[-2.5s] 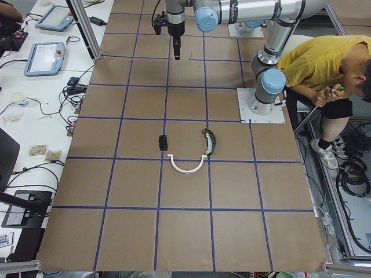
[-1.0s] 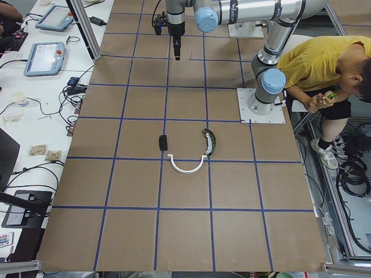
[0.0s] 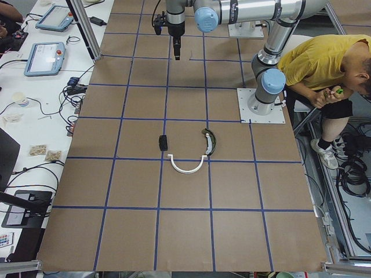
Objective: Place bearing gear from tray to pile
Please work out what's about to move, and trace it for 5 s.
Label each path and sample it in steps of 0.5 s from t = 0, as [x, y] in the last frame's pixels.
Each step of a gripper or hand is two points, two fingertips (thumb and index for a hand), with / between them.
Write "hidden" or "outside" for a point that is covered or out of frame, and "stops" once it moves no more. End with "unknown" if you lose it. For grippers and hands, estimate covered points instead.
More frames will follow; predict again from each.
hand on the left: [325, 93]/[325, 100] [322, 95]/[323, 101] [320, 96]/[320, 103] [321, 96]/[321, 103] [323, 95]/[323, 102] [325, 94]/[325, 101] [323, 95]/[323, 102] [320, 97]/[320, 104] [320, 93]/[320, 100] [323, 85]/[322, 92] [325, 78]/[324, 85]
hand on the right: [336, 88]/[330, 93] [333, 90]/[327, 95] [329, 93]/[324, 98] [331, 92]/[325, 97] [333, 91]/[327, 95] [336, 89]/[330, 94] [333, 91]/[328, 95] [330, 93]/[324, 98] [330, 88]/[324, 94] [332, 80]/[325, 86] [334, 71]/[326, 77]
robot's right gripper: outside outside outside outside outside outside outside outside outside outside [177, 12]/[177, 10]

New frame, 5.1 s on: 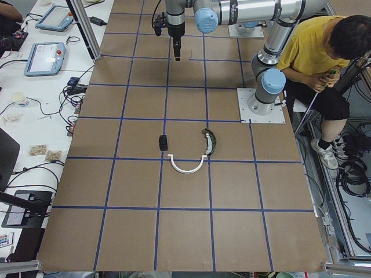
robot's left gripper: [178, 61]/[178, 49] [178, 61]/[178, 49] [177, 61]/[177, 49] [175, 60]/[175, 48] [173, 60]/[174, 48] [169, 57]/[172, 47] [173, 61]/[178, 52] [175, 67]/[180, 59] [175, 69]/[180, 61] [177, 68]/[179, 64] [177, 66]/[178, 64]
robot's right gripper: [177, 15]/[177, 13] [187, 41]/[187, 39] [186, 53]/[186, 51] [182, 55]/[181, 52] [166, 29]/[166, 22] [169, 1]/outside outside outside outside stops

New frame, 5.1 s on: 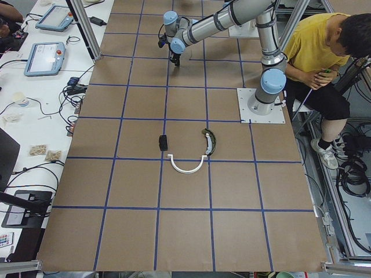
small black bearing gear: [179, 64] [168, 68] [172, 99] [178, 134] [180, 146] [182, 150] stops
robot's left gripper: [177, 66]/[178, 64] [165, 71]/[166, 68] [160, 101]/[161, 98] [177, 139]/[177, 136] [182, 152]/[182, 148] [183, 151]/[182, 147] [182, 149]/[182, 145] [183, 149]/[183, 145] [183, 151]/[183, 141] [182, 151]/[182, 139] [178, 147]/[179, 136]

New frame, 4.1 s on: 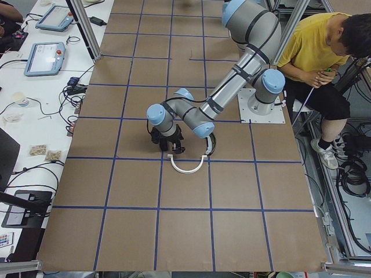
small black bearing gear: hidden hidden hidden hidden [170, 45] hidden hidden hidden [173, 62] stops
hand on the left: [322, 77]/[320, 84] [324, 79]/[322, 85] [325, 81]/[323, 86] [322, 80]/[321, 86] [318, 81]/[317, 87] [312, 93]/[310, 99] [306, 105]/[302, 110] [302, 111]/[298, 117] stops
hand on the right: [330, 69]/[322, 72] [331, 70]/[323, 74] [331, 72]/[324, 76] [329, 71]/[322, 76] [326, 71]/[319, 76] [322, 71]/[315, 76] [318, 72]/[310, 76] [317, 72]/[310, 76] [321, 72]/[314, 77] stops
robot's left gripper: [183, 151]/[183, 140] [182, 151]/[182, 139] [176, 146]/[177, 134] [163, 139]/[166, 125] [159, 134]/[162, 120] [152, 110]/[156, 98] [152, 87]/[158, 76] [163, 68]/[168, 58] [168, 64]/[173, 55] [170, 67]/[175, 59] [171, 68]/[175, 60]
robot's right gripper: outside outside outside [170, 26]/[170, 24] [172, 53]/[172, 51] [169, 52]/[169, 47] [161, 13]/[159, 6] outside outside outside outside

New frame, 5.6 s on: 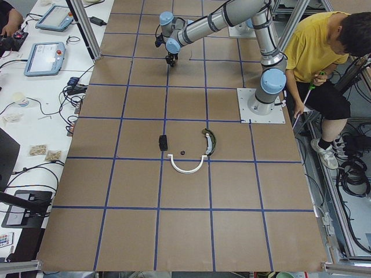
small black bearing gear: [173, 62] hidden hidden hidden hidden hidden hidden hidden [182, 148] stops
robot's left gripper: [173, 66]/[176, 62] [173, 65]/[174, 62] [162, 71]/[163, 68] [155, 100]/[155, 96] [168, 136]/[168, 131] [180, 148]/[180, 143] [182, 150]/[182, 145] [183, 151]/[183, 145] [183, 153]/[183, 141] [170, 138]/[172, 124] [162, 96]/[163, 83]

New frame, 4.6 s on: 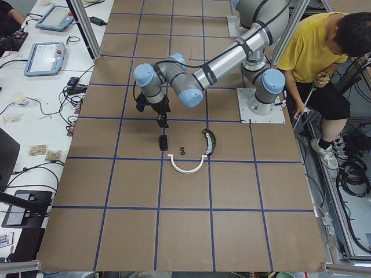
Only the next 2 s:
robot's left gripper: [168, 128]/[170, 114] [161, 84]/[163, 71] [168, 59]/[168, 47] [174, 55]/[174, 43] [175, 57]/[174, 44]

